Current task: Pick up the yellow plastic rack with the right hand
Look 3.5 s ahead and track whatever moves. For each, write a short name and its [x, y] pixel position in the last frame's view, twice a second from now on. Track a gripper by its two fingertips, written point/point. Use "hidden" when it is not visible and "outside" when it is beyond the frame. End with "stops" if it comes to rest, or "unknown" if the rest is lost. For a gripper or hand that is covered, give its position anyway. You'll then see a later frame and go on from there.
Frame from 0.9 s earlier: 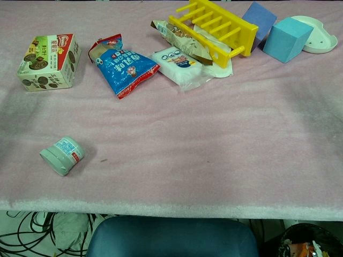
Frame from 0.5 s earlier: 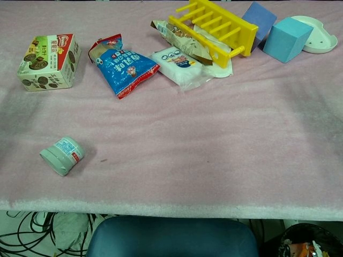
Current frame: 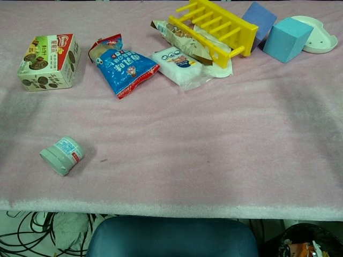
yellow plastic rack: [215, 30] [215, 30] [215, 30] [215, 30] [217, 30] [220, 33] [207, 19] [216, 3]
purple cube: [257, 25] [257, 25] [257, 25] [257, 25] [259, 26] [262, 30] stops
beige snack packet: [182, 41] [182, 41] [182, 41] [182, 41] [182, 41] [181, 42] [176, 43] [173, 44]
robot gripper: outside outside [209, 21]/[217, 10] [214, 24]/[223, 11] [220, 28]/[227, 17] [223, 31]/[228, 23] outside outside

